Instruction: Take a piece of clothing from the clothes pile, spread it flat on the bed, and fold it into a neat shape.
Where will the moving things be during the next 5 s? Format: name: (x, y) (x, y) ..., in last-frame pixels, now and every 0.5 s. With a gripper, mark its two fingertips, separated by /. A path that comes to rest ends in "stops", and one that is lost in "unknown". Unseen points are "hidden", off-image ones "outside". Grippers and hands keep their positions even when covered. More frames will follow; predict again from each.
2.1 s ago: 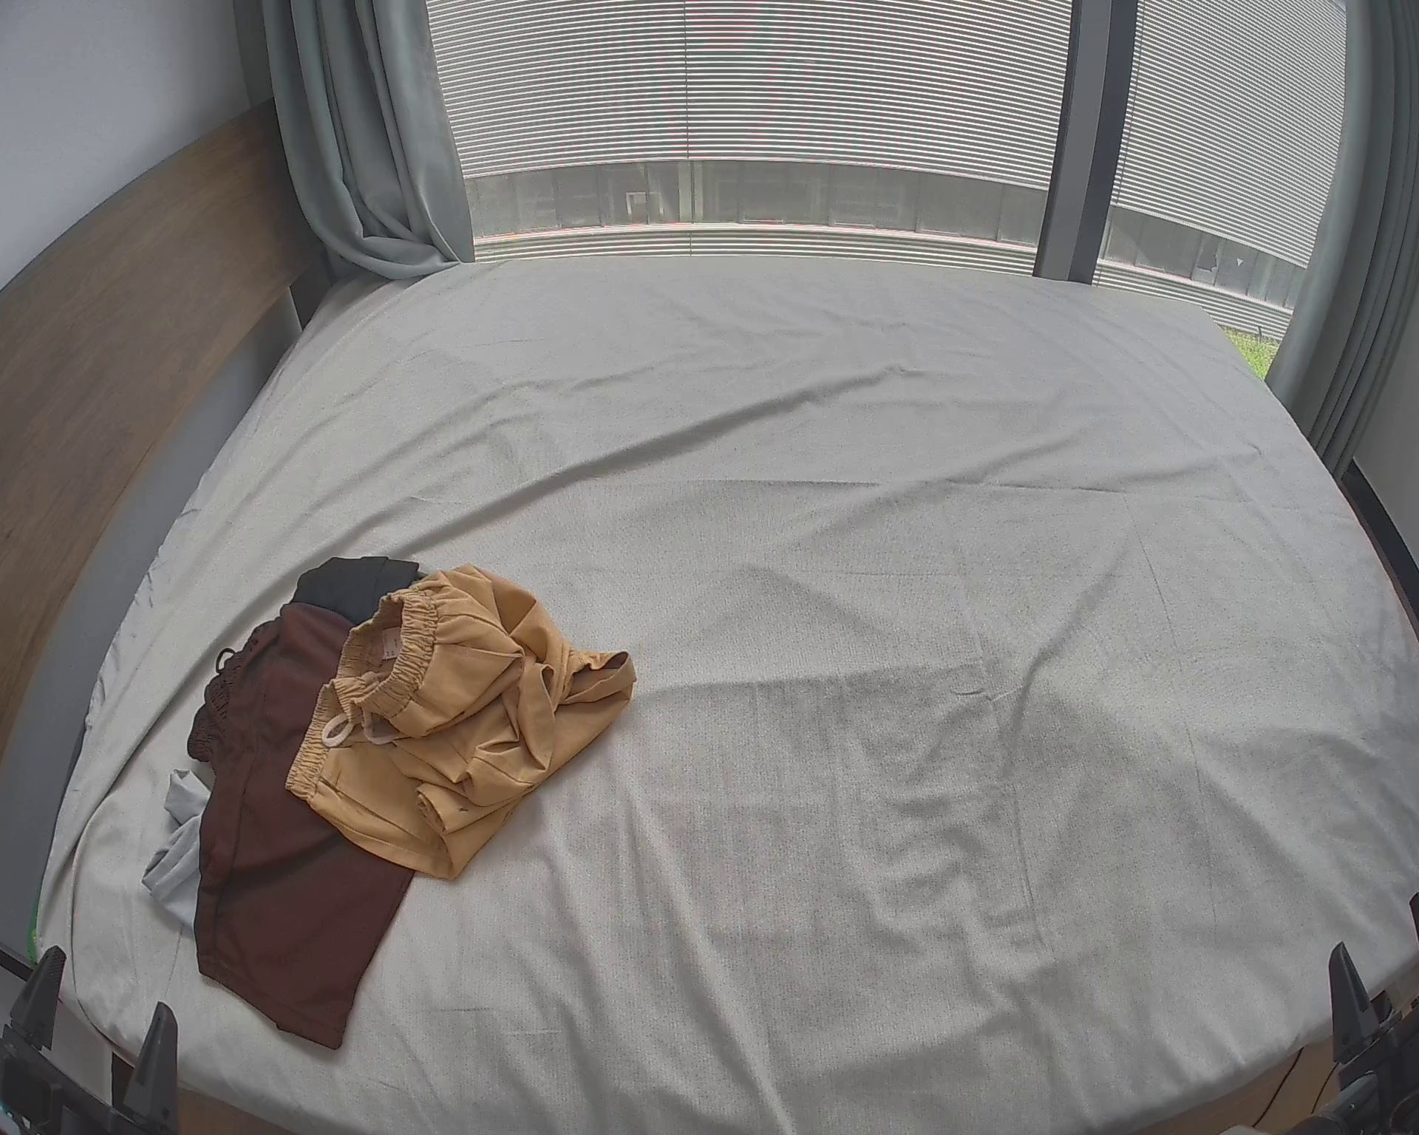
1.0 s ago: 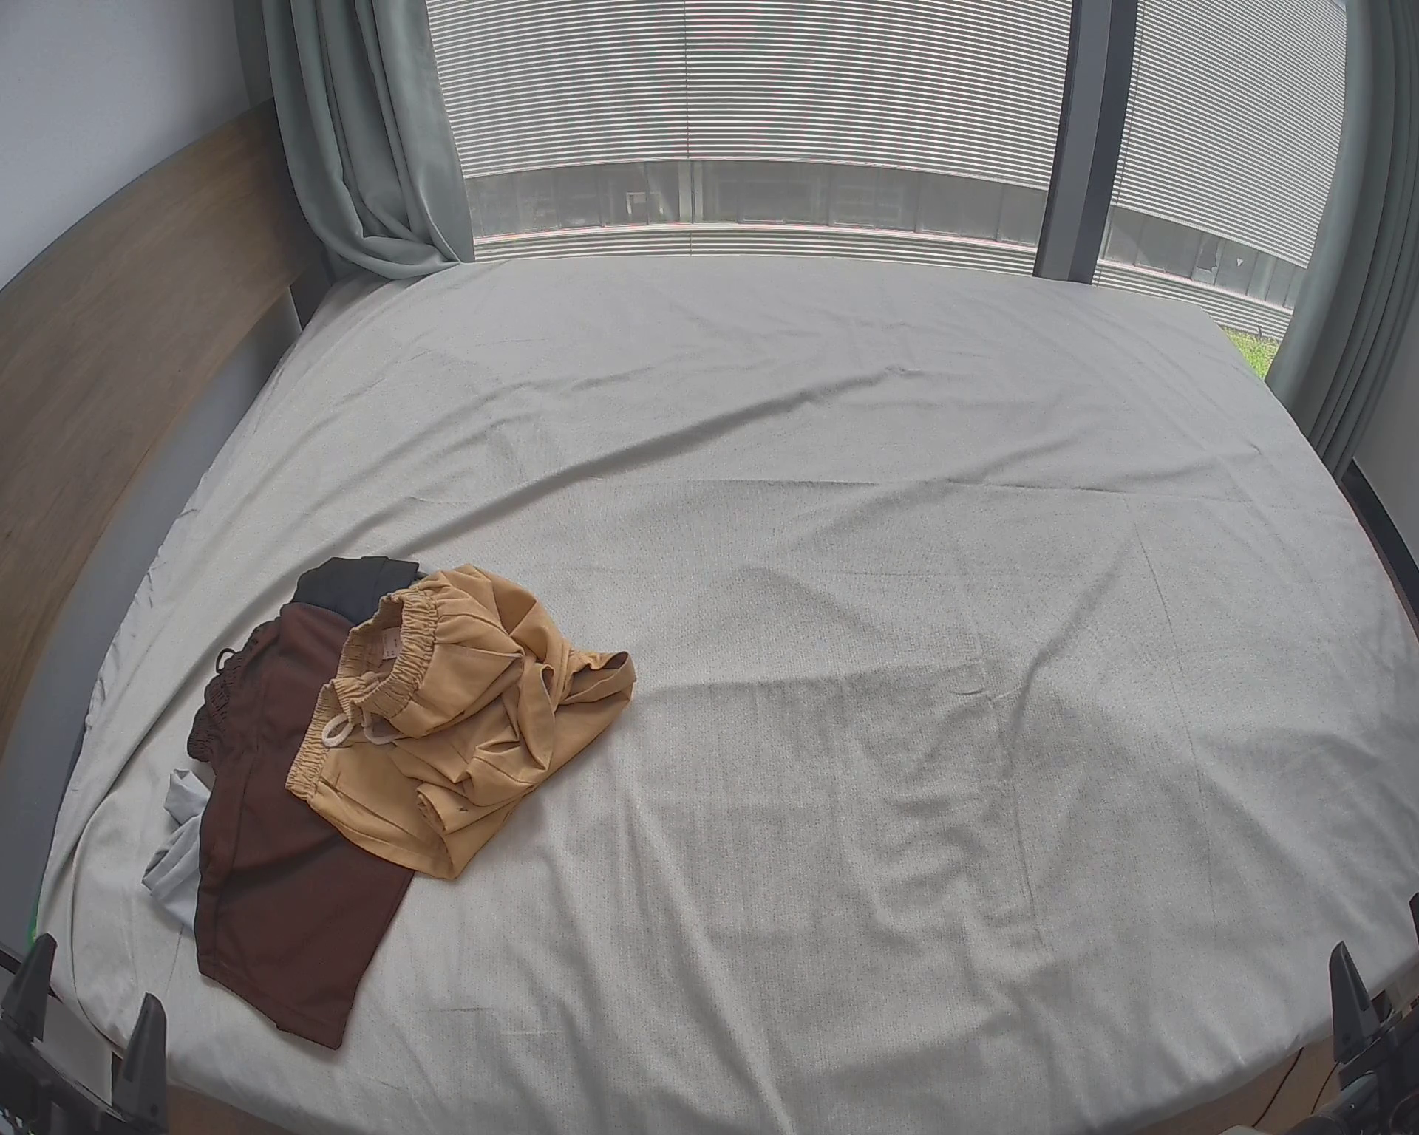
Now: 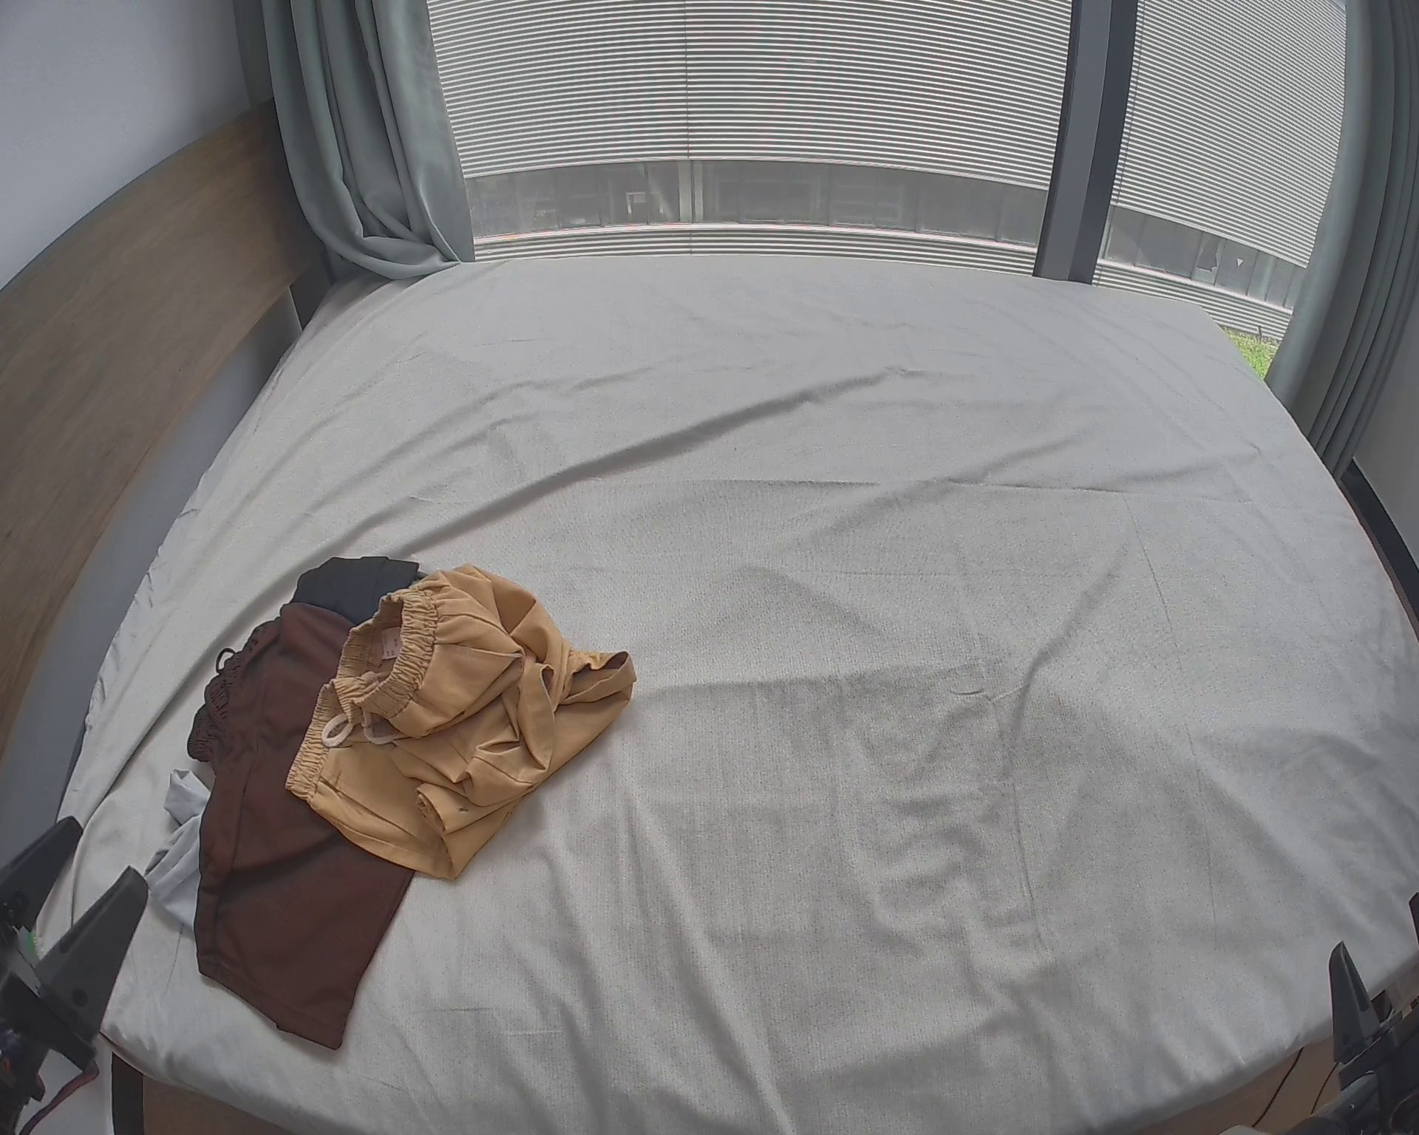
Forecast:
robot's left gripper: (78, 814)/(136, 866) (149, 760)/(212, 798) (182, 721)/(252, 741) (233, 697)/(302, 704) (263, 665)/(330, 663) (300, 639)/(367, 633) (340, 622)/(408, 616) (375, 624)/(443, 619) (396, 629)/(463, 624) (423, 627)/(489, 624) (433, 626)/(499, 624)

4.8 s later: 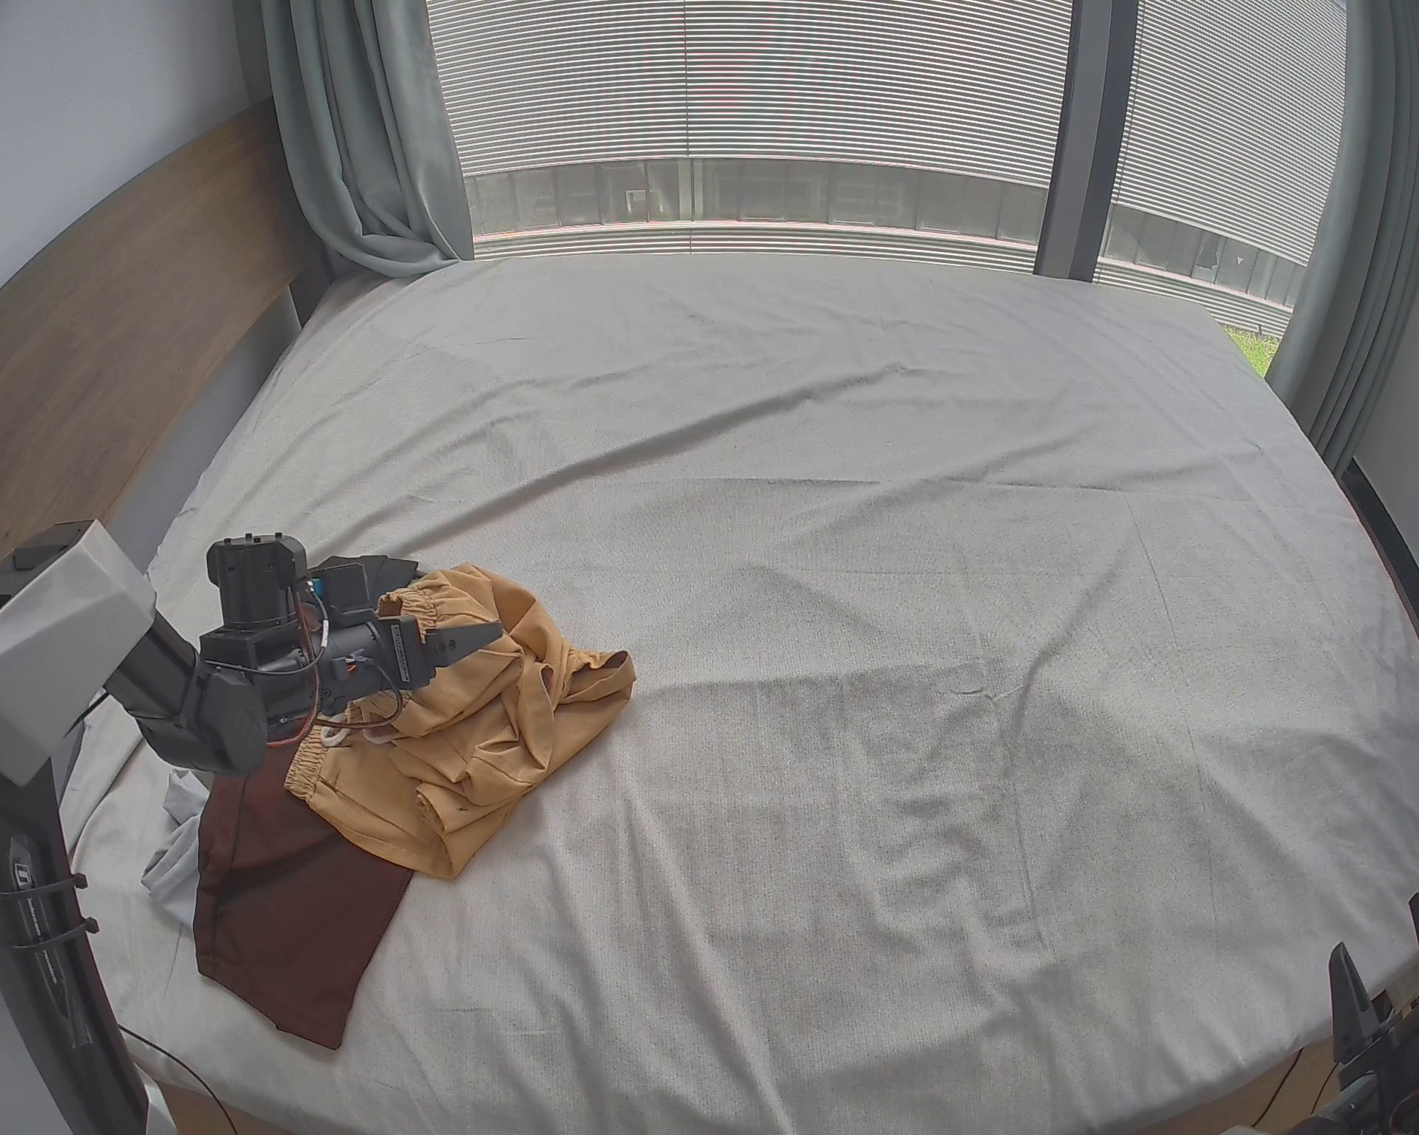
tan drawstring shorts: (452, 718) (455, 718) (463, 719) (471, 720) (479, 720) (519, 723) (560, 725) (651, 739) (756, 757) (862, 776) (969, 795)
robot's left gripper: (430, 629)/(496, 627) (460, 624)/(471, 624) (467, 592)/(471, 591) (471, 587)/(473, 584) (487, 575)/(489, 571) (542, 582)/(544, 577) (590, 526)/(591, 519) (682, 491)/(684, 482) (821, 497)/(824, 488) (964, 505)/(967, 496) (1134, 497)/(1138, 488)

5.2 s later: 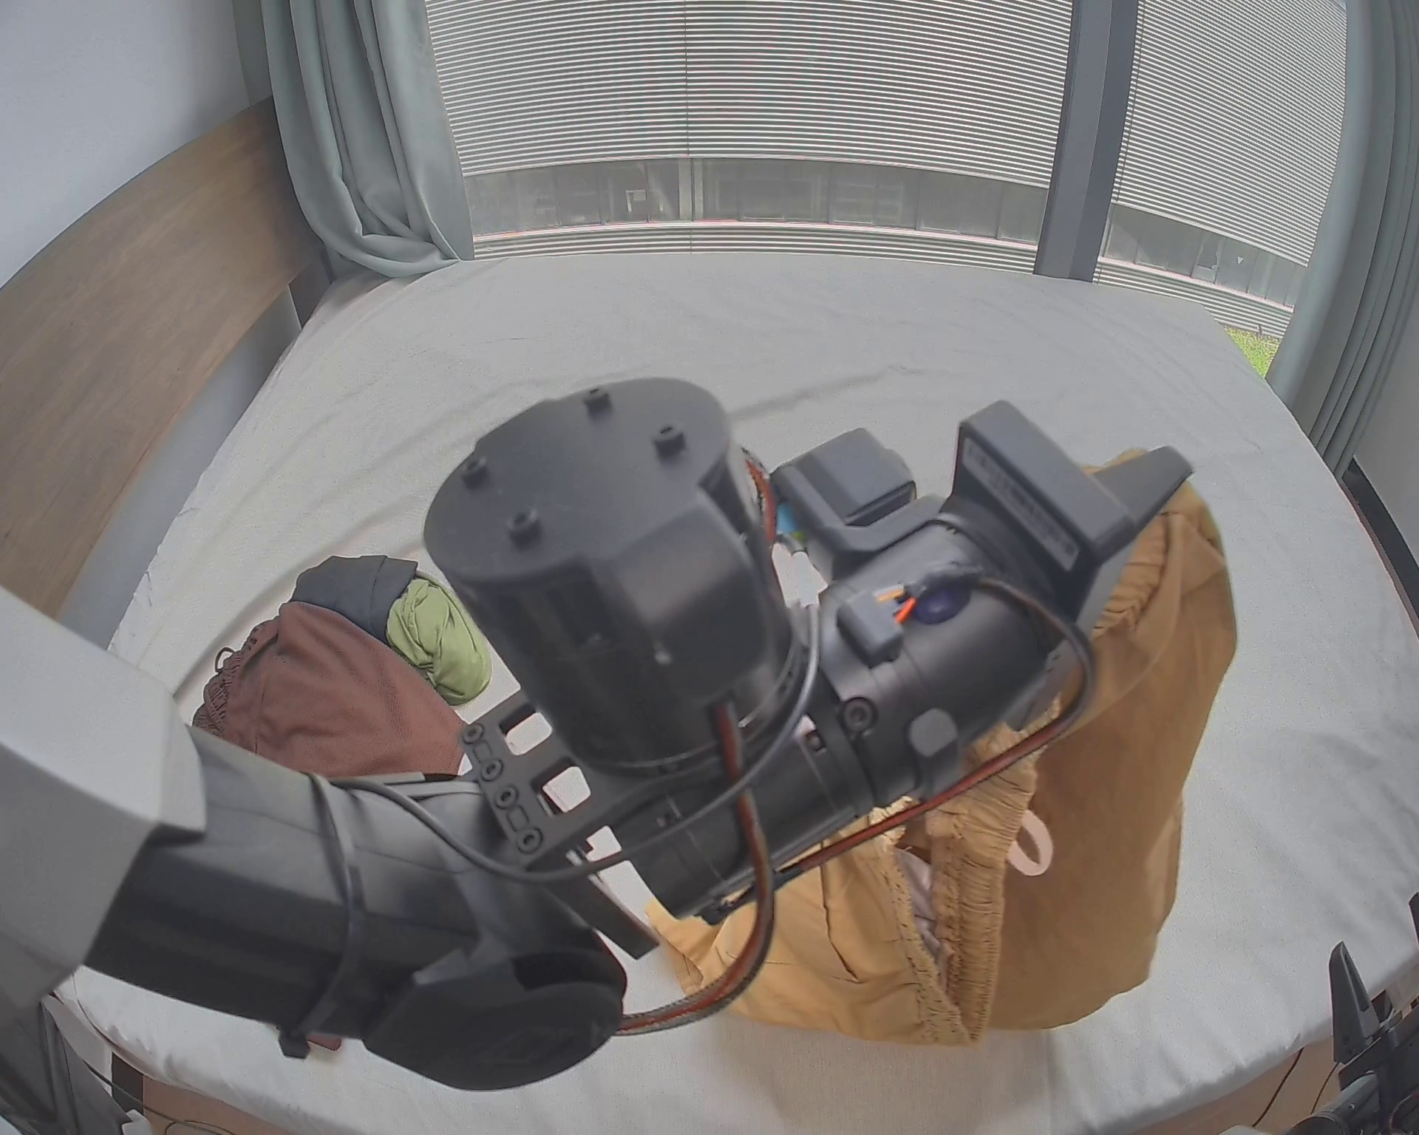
tan drawstring shorts: (1011, 802) (987, 791) (820, 825) (782, 838) (747, 849) (724, 851) (709, 861) (706, 865) stops
robot's left gripper: (1198, 454)/(1203, 443) (1068, 486)/(1072, 476) (741, 608)/(745, 604) (624, 630)/(627, 627) (538, 700)/(541, 699) (490, 710)/(494, 710) (461, 739)/(465, 740) (447, 750)/(450, 751) stops
robot's right gripper: (1345, 939)/(1417, 893) (1345, 939)/(1417, 893) (1345, 939)/(1417, 893) (1345, 939)/(1417, 893) (1345, 939)/(1417, 893) (1345, 939)/(1417, 893) (1345, 939)/(1417, 893) (1344, 940)/(1417, 893) (1361, 925)/outside (1418, 798)/outside (1299, 751)/(1339, 717)

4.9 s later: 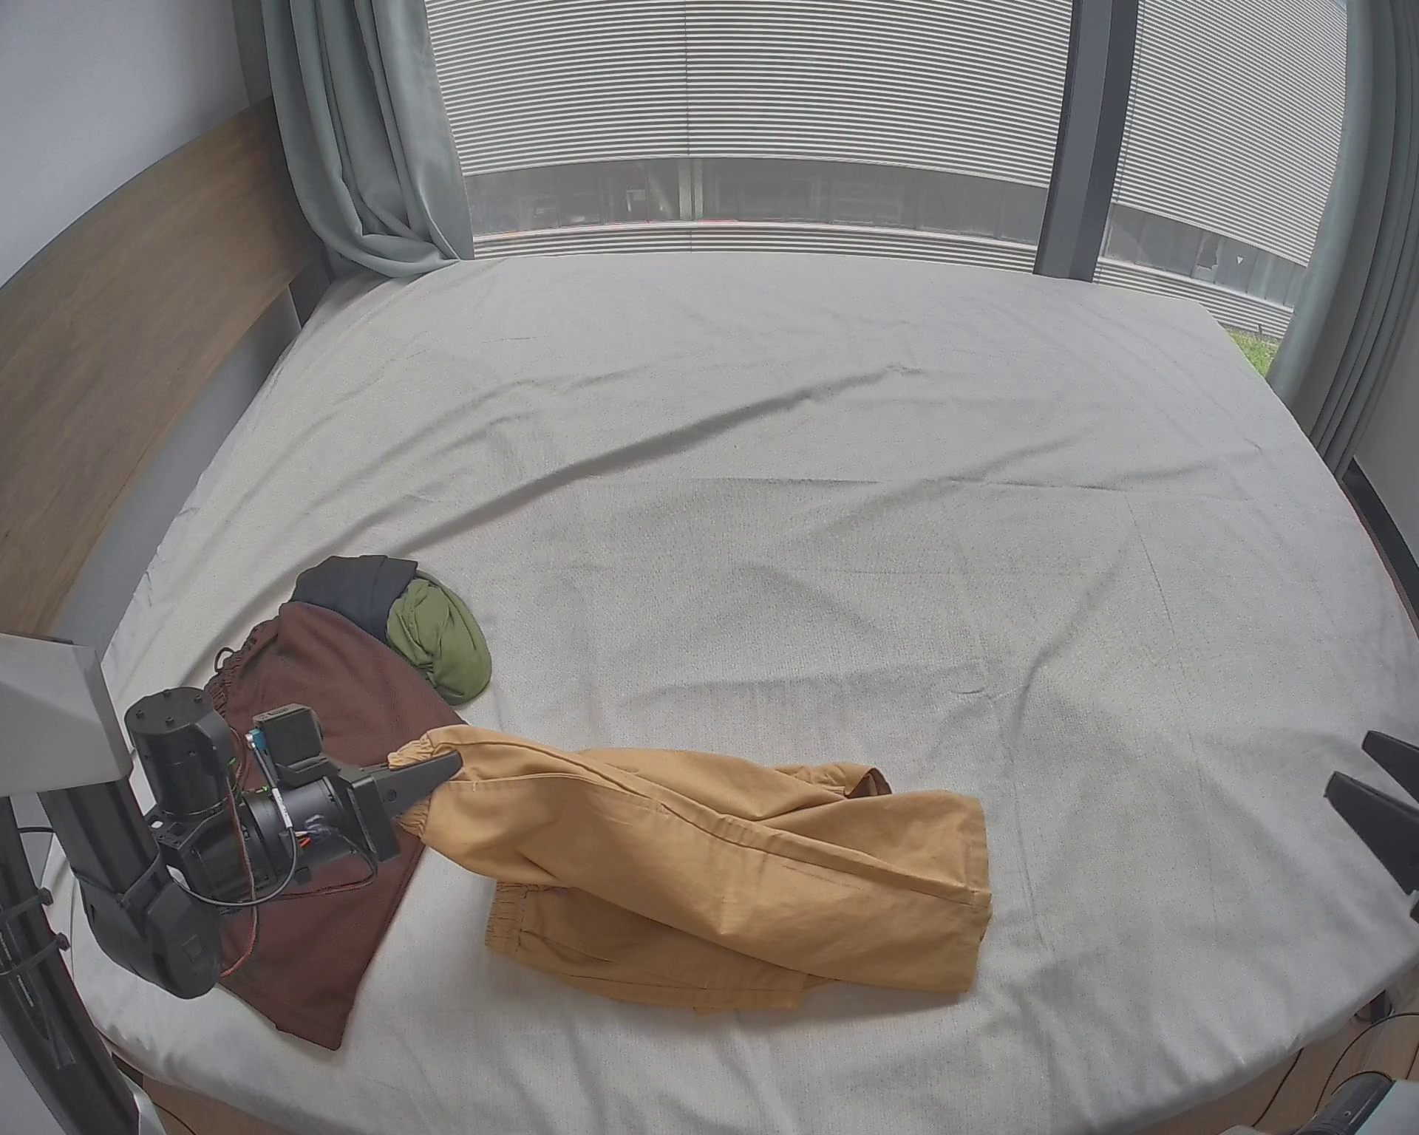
robot's right gripper: (1326, 765)/(1362, 727) (1183, 722)/(1241, 697) (1084, 767)/(1151, 749) (1040, 810)/(1108, 793) (1006, 846)/(1075, 829) (978, 866)/(1042, 846) (957, 903)/(1021, 887) (929, 910)/(993, 895) (917, 911)/(982, 894) (926, 916)/(987, 893) (941, 932)/(991, 908)

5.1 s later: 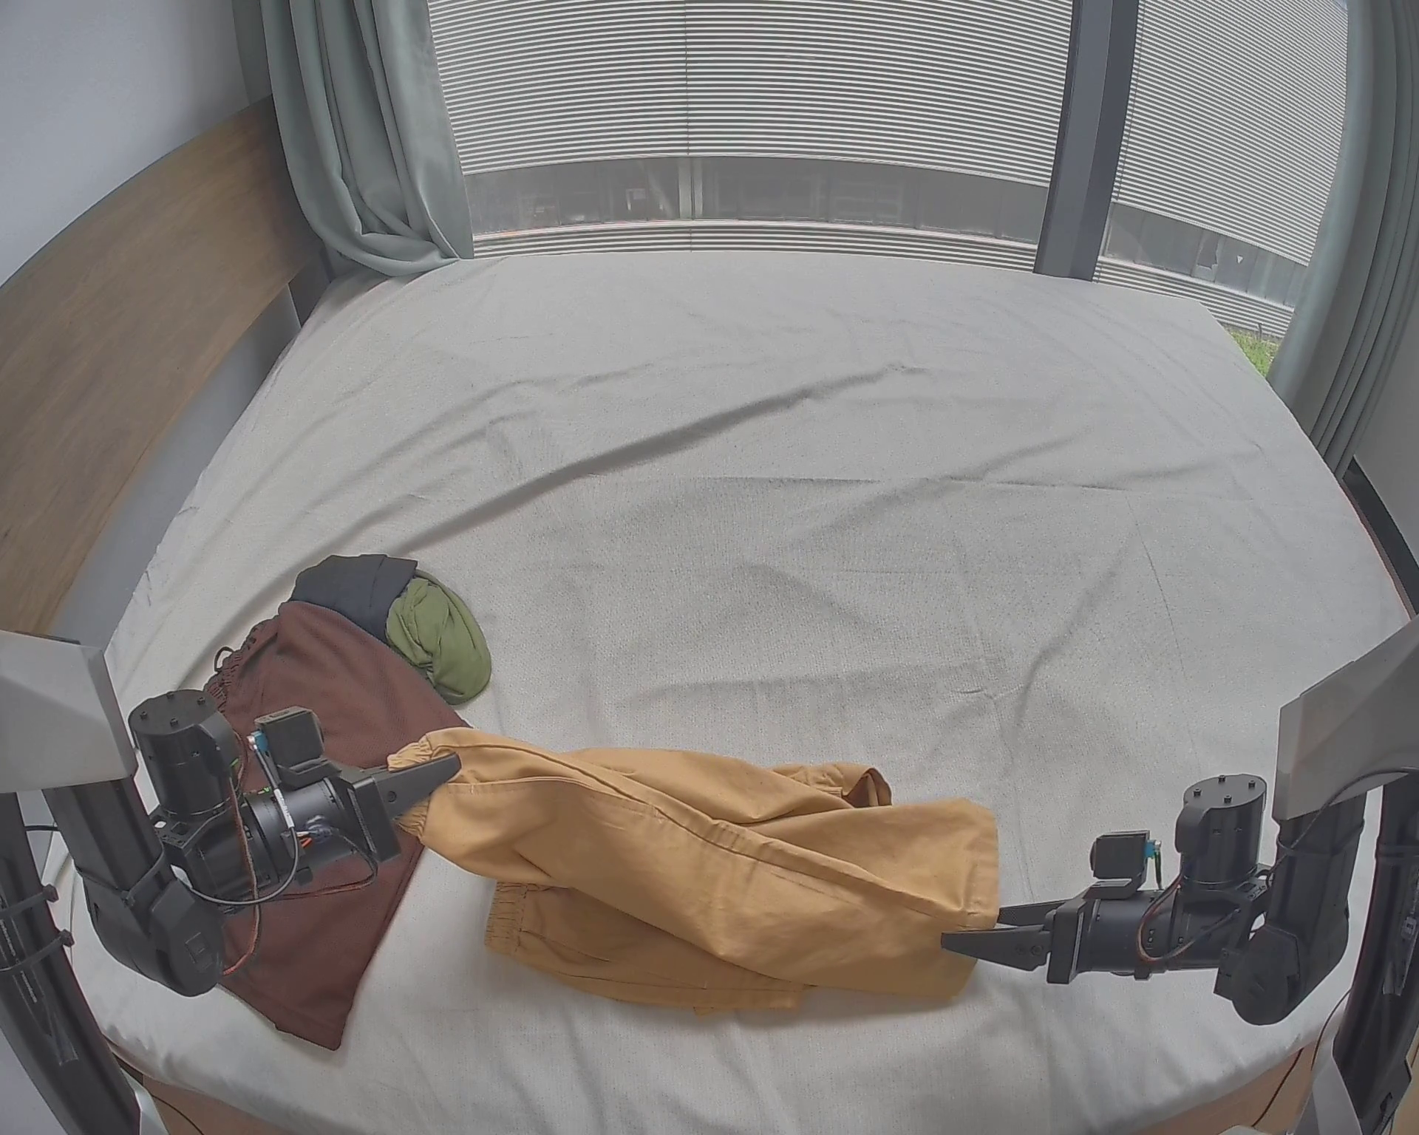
robot's left gripper: (448, 757)/(452, 758) (448, 758)/(452, 759) (448, 757)/(452, 758) (447, 755)/(451, 756) (448, 752)/(451, 753) (448, 752)/(452, 753) (446, 751)/(450, 752) (447, 752)/(451, 753) (446, 752)/(450, 753) (448, 752)/(451, 753) (441, 723)/(445, 724)
robot's right gripper: (948, 935)/(998, 912) (943, 950)/(990, 921) (929, 967)/(979, 936) (915, 976)/(963, 935) (915, 946)/(961, 911) (950, 909)/(953, 907) (986, 863)/(988, 862) (923, 910)/(955, 877) (902, 923)/(935, 887) (928, 888)/(930, 886) (967, 836)/(968, 834)

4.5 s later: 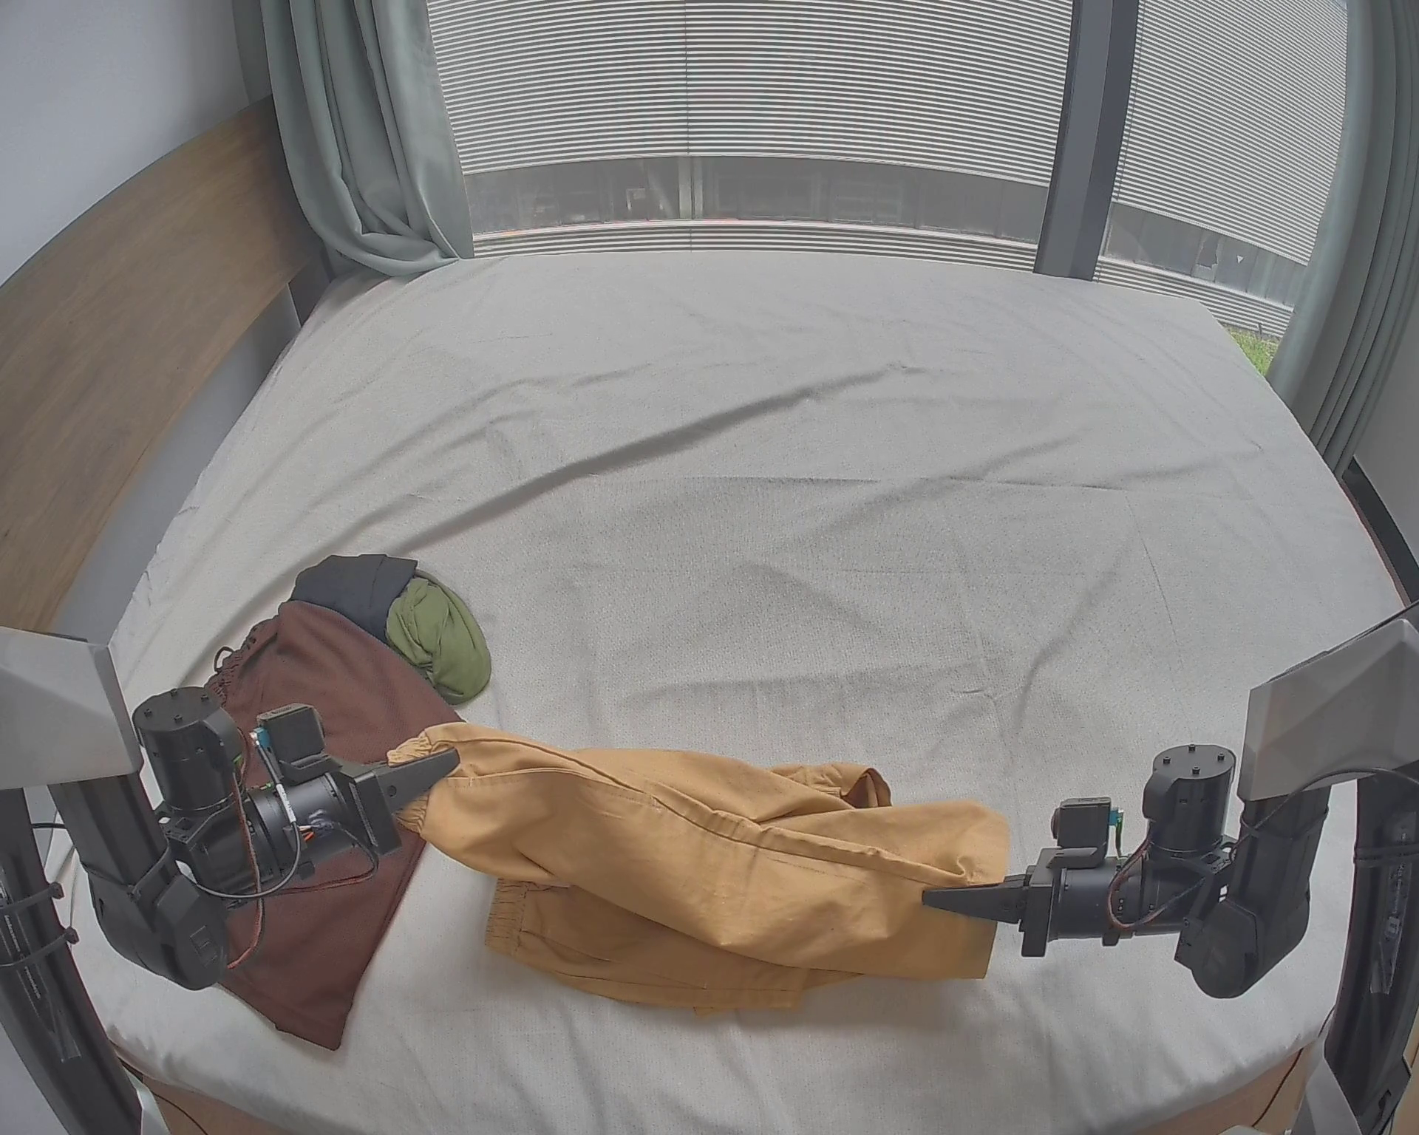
tan drawstring shorts: (707, 869) (708, 855) (710, 840) (713, 816) (705, 790) (700, 771) (703, 762) (709, 756) (709, 754) (701, 745) (694, 736)
robot's left gripper: (448, 752)/(451, 753) (441, 723)/(445, 724) (434, 698)/(438, 699) (422, 663)/(425, 664) (404, 622)/(407, 622) (393, 590)/(395, 589) (376, 580)/(379, 579) (376, 584)/(379, 584) (376, 585)/(379, 584) (379, 583)/(382, 582) (409, 563)/(412, 562)
robot's right gripper: (928, 888)/(930, 886) (967, 836)/(968, 834) (988, 800)/(989, 798) (1007, 748)/(1008, 747) (1027, 688)/(1028, 686) (1042, 646)/(1043, 645) (1062, 620)/(1063, 620) (1079, 603)/(1080, 603) (1078, 603)/(1079, 603) (1059, 548)/(1061, 549) (1027, 537)/(1029, 538)

